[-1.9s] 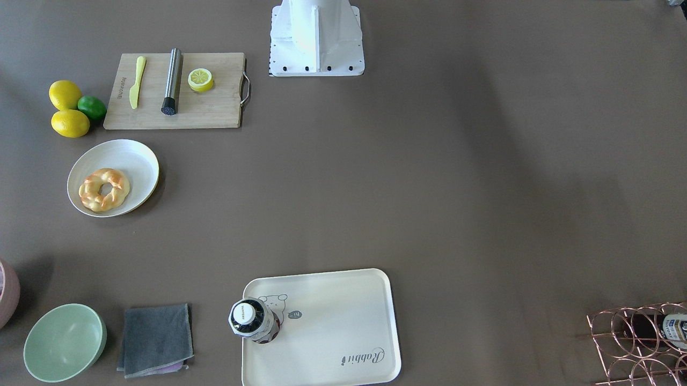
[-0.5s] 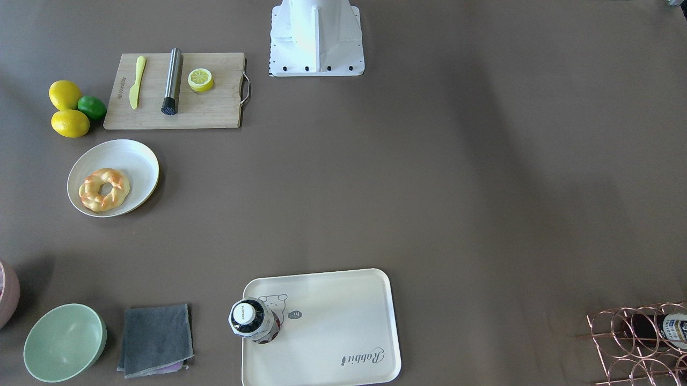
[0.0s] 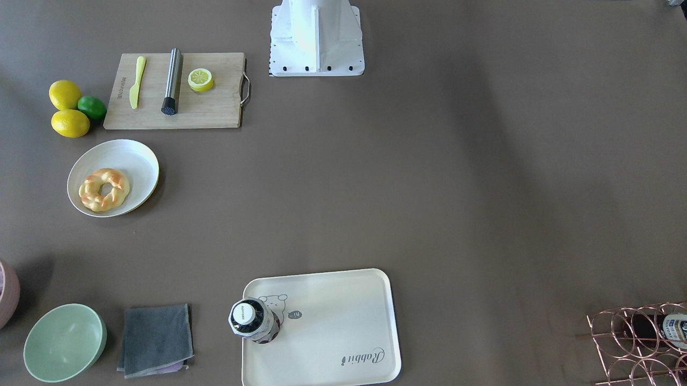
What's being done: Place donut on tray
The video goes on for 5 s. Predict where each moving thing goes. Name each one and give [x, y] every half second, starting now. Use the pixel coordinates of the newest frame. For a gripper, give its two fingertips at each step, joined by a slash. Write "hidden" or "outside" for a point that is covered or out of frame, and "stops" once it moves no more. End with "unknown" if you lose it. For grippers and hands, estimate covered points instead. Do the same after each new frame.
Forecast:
white plate: [113, 178] [113, 178] [113, 178] [113, 178] [113, 178] [113, 178] [113, 178] [127, 181] [144, 184] [169, 185] [245, 172]
golden twisted donut: [104, 190] [104, 190] [104, 190] [104, 190] [104, 190] [104, 190] [104, 190] [118, 192] [134, 196] [158, 197] [232, 183]
robot's left gripper: outside outside outside outside outside outside outside outside outside outside/[685, 94] [620, 112]/[584, 109]
robot's right gripper: outside outside [28, 155]/outside [66, 175]/[27, 183] [66, 186]/[42, 190] [71, 186]/[49, 190] [77, 185]/[58, 188] [72, 184]/[70, 184] [93, 185]/[92, 185] [146, 182]/[145, 182] [223, 163]/[222, 163]

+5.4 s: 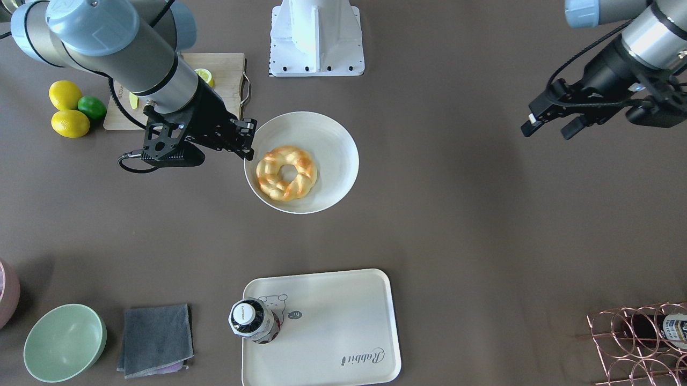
white plate: [302, 162] [318, 155] [335, 148] [351, 141] [353, 139] [354, 142] [355, 144] [355, 159] [356, 204] [356, 245] [353, 279]
golden twisted donut: [287, 174] [303, 166] [319, 159] [335, 152] [338, 150] [339, 153] [339, 156] [340, 170] [341, 215] [341, 257] [340, 293]
robot's left gripper: [538, 122]/[500, 121] [469, 131]/[431, 133] [445, 129]/[408, 131] [429, 123]/[397, 126] [420, 122]/[395, 124] [409, 121]/[399, 122] [404, 122]/[402, 123] [404, 128]/[403, 128] [399, 167]/[398, 167] [406, 234]/[405, 235] [400, 271]/[399, 271]
robot's right gripper: [260, 152]/[258, 152] [290, 138]/[288, 138] [297, 133]/[296, 133] [300, 133]/[298, 133] [301, 131]/[300, 131] [302, 130]/[301, 130] [305, 127]/[302, 127] [310, 127]/[279, 128] [265, 137]/[223, 136] [210, 151]/[167, 151] [191, 158]/[148, 157]

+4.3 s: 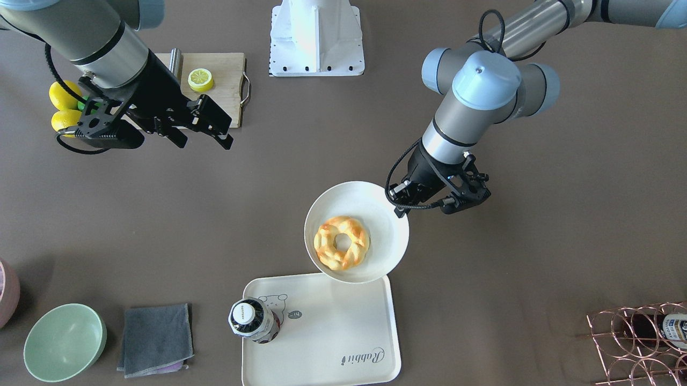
white plate: [356, 232] [354, 266] [352, 300] [350, 332] stops
golden twisted donut: [341, 242] [341, 279] [340, 315] [339, 350] stops
robot's left gripper: [404, 210]/[402, 210] [401, 260]/[400, 261] [393, 279]/[393, 280] [383, 285]/[383, 286] [383, 287]/[382, 288] [392, 276]/[377, 292] [437, 234]/[410, 255] [524, 178]/[488, 186] [644, 139]/[603, 140] outside outside
robot's right gripper: [226, 146]/[184, 145] [200, 155]/[157, 155] [172, 163]/[129, 163] [127, 170]/[83, 171] [75, 171]/[28, 175] [62, 169]/[14, 174] [58, 167]/[10, 173] [45, 168]/outside [12, 170]/outside outside outside

